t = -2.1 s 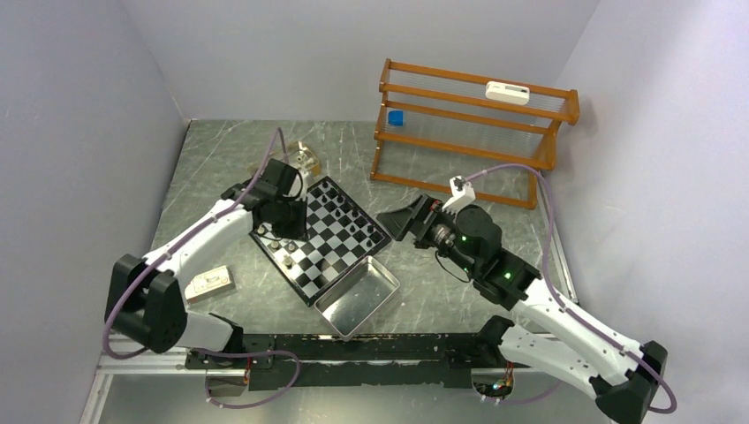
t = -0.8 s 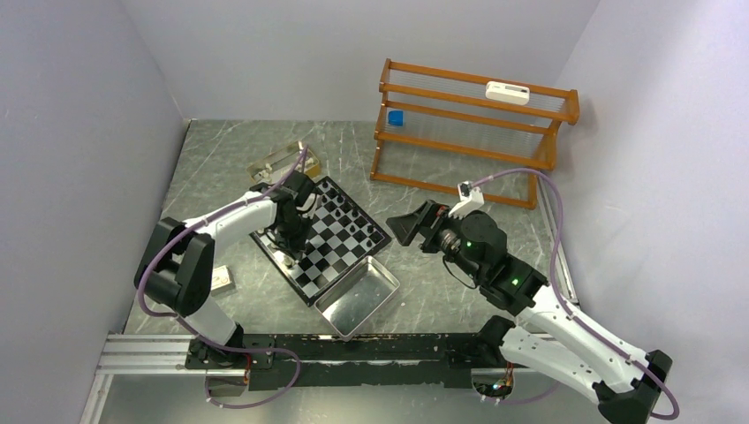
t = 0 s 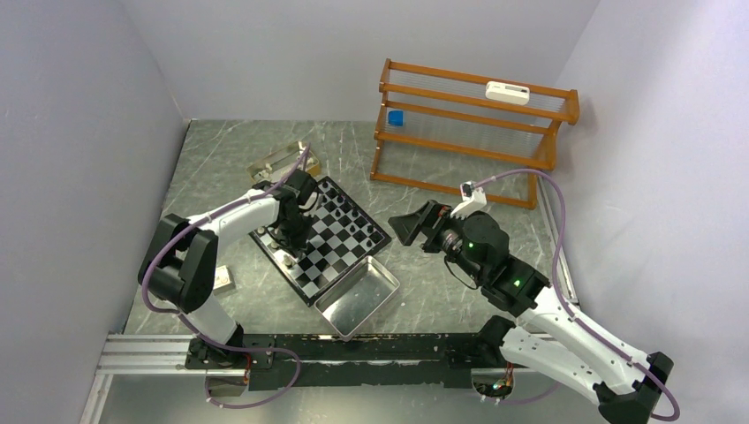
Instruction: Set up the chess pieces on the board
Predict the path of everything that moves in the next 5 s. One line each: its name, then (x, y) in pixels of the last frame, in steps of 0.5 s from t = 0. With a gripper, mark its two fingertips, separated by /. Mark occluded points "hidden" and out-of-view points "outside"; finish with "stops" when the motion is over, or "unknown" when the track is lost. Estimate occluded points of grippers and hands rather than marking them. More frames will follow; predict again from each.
robot's left gripper: (300, 257)/(301, 257) (299, 257)/(301, 257) (297, 257)/(300, 258) (297, 257)/(301, 259) (297, 256)/(300, 257) (295, 256)/(300, 257) (301, 233)/(308, 235) (278, 170)/(284, 170) (265, 166)/(270, 165) (266, 172)/(272, 171) (266, 172)/(271, 172)

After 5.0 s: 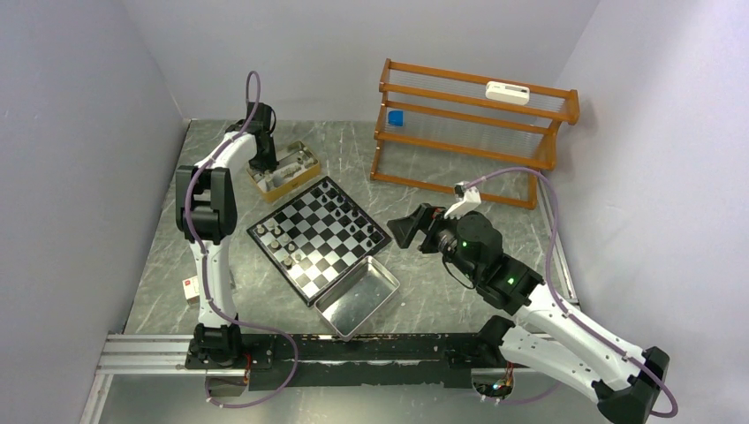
white chess piece: (266, 173) (266, 173) (266, 173) (266, 171) hidden hidden hidden hidden hidden hidden (310, 289)
robot's left gripper: (266, 172)/(271, 172) (268, 173)/(271, 173) (268, 175)/(272, 174) (270, 172)/(273, 171) (270, 166)/(273, 165) (292, 207)/(295, 207) (299, 244)/(301, 245) (306, 276)/(308, 277) (309, 280)/(311, 280) stops
robot's right gripper: (390, 221)/(418, 222) (392, 220)/(420, 221) (393, 220)/(421, 220) (394, 220)/(422, 221) (402, 221)/(431, 222) (416, 221)/(445, 223) (416, 223)/(447, 226) stops

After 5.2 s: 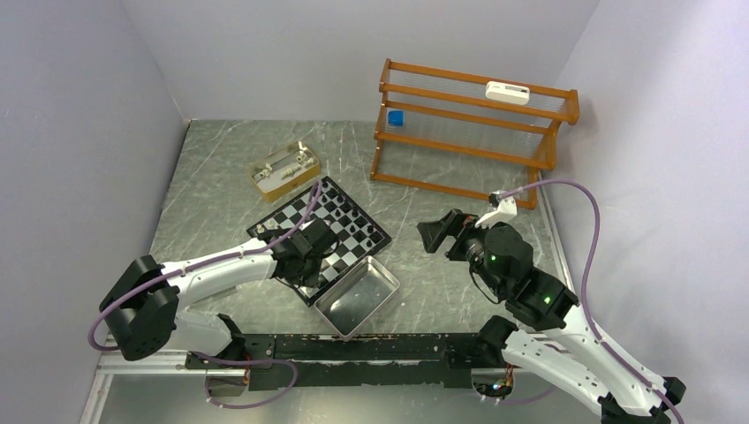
robot's left gripper: (309, 282)/(312, 283) (307, 282)/(313, 283) (314, 253)/(324, 255) (295, 193)/(303, 193) (267, 169)/(273, 168) (259, 171)/(264, 170) (261, 163)/(266, 162) (264, 164)/(268, 164) (265, 167)/(268, 166) (266, 167)/(268, 167) (266, 173)/(268, 172)
robot's right gripper: (420, 223)/(451, 227) (421, 223)/(451, 227) (418, 227)/(448, 231) (412, 232)/(442, 233) (409, 234)/(439, 234) (407, 233)/(438, 234) (404, 232)/(435, 233) (407, 230)/(438, 231) stops

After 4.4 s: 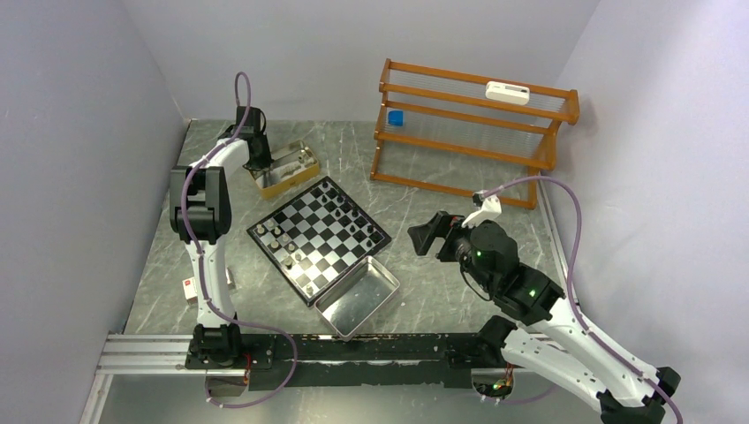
robot's left gripper: (266, 167)/(268, 166) (266, 171)/(268, 171) (266, 173)/(268, 172) (270, 173)/(272, 173) (285, 183)/(286, 183) (298, 220)/(299, 220) (306, 254)/(308, 255) (308, 258)/(310, 258) (305, 261)/(306, 261) stops

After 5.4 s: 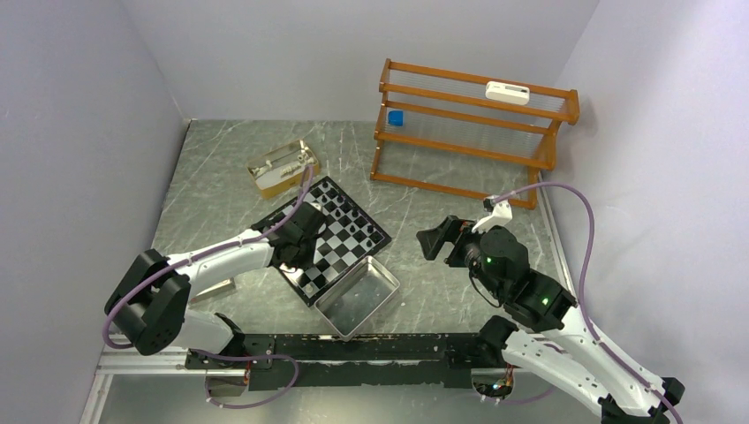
robot's left gripper: (305, 263)/(307, 263) (304, 263)/(308, 264) (304, 264)/(310, 264) (305, 257)/(313, 258) (317, 211)/(325, 212) (295, 157)/(303, 157) (275, 158)/(282, 158) (271, 157)/(278, 156) (269, 159)/(276, 158) (270, 165)/(276, 164) (272, 165)/(275, 165)

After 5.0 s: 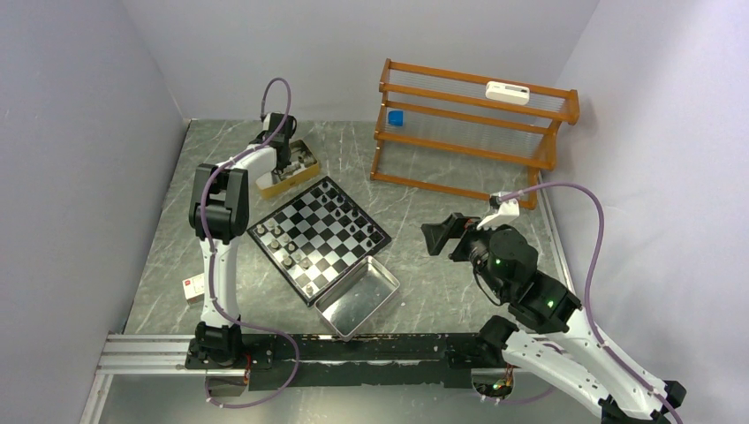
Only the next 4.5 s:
robot's left gripper: (272, 165)/(275, 165) (277, 167)/(278, 167) (281, 166)/(283, 166) (291, 171)/(292, 171) (303, 206)/(304, 206) (313, 240)/(314, 240) (314, 256)/(316, 257) (313, 267)/(315, 268) (312, 270)/(313, 272) (310, 276)/(312, 277)
robot's right gripper: (424, 224)/(456, 225) (426, 224)/(458, 225) (429, 228)/(459, 230) (420, 232)/(450, 232) (385, 239)/(414, 226) (393, 232)/(423, 219) (410, 228)/(441, 218) (415, 223)/(448, 216) stops

